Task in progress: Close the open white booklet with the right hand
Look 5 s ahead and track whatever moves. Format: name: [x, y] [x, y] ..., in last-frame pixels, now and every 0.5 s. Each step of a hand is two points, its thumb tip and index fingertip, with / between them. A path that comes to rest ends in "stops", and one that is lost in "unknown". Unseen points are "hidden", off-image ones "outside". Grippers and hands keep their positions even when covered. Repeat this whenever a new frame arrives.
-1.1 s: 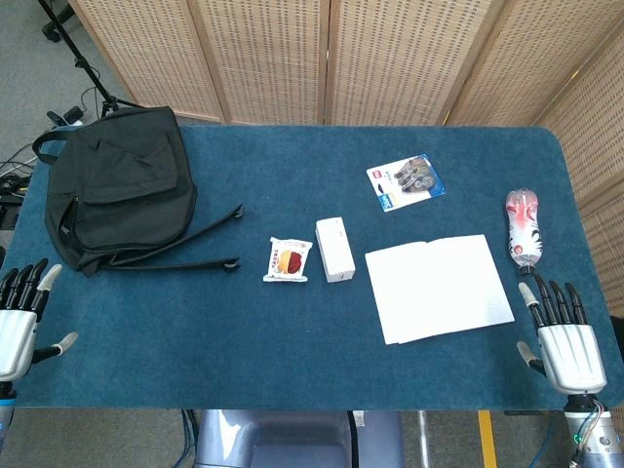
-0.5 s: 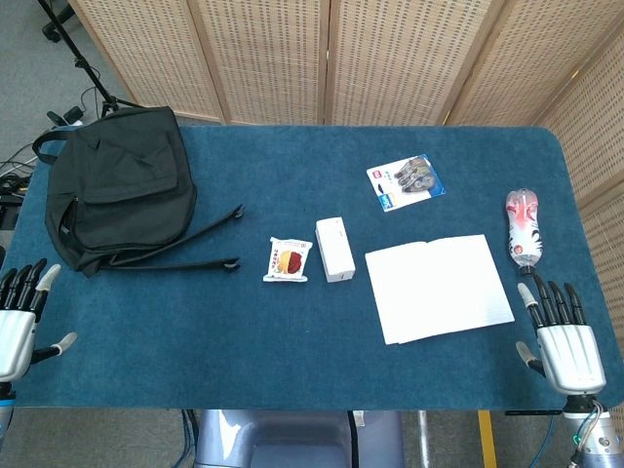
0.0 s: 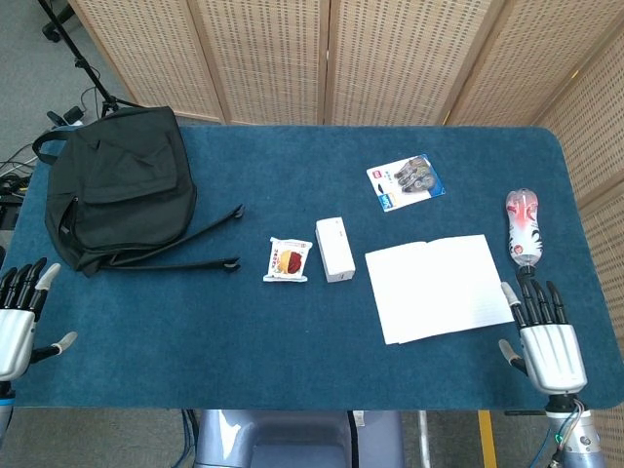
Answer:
white booklet with yellow spine: [439, 289] [439, 289] [439, 289] [439, 289] [439, 289] [439, 289] [439, 289] [439, 289] [439, 288] [443, 281] [455, 276]
right robot hand: [501, 340]/[503, 283] [469, 345]/[468, 287] [448, 346]/[446, 288] [433, 344]/[431, 287] [428, 342]/[426, 286] [425, 342]/[423, 287] [422, 341]/[420, 286] [421, 340]/[419, 285] [420, 337]/[422, 282] [425, 328]/[426, 279] [434, 320]/[433, 276]

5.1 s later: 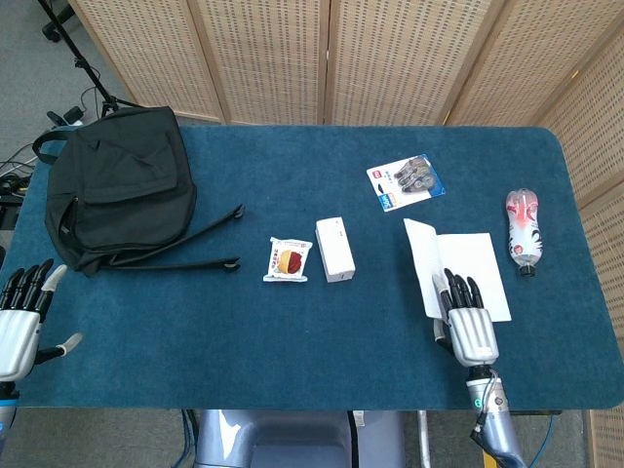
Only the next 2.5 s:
white booklet with yellow spine: [458, 275] [467, 272] [468, 275] stops
right robot hand: [436, 318]/[434, 275] [452, 312]/[448, 267] [455, 310]/[466, 261] [477, 297]/[491, 252] [488, 302]/[499, 255] [497, 330]/[498, 275]

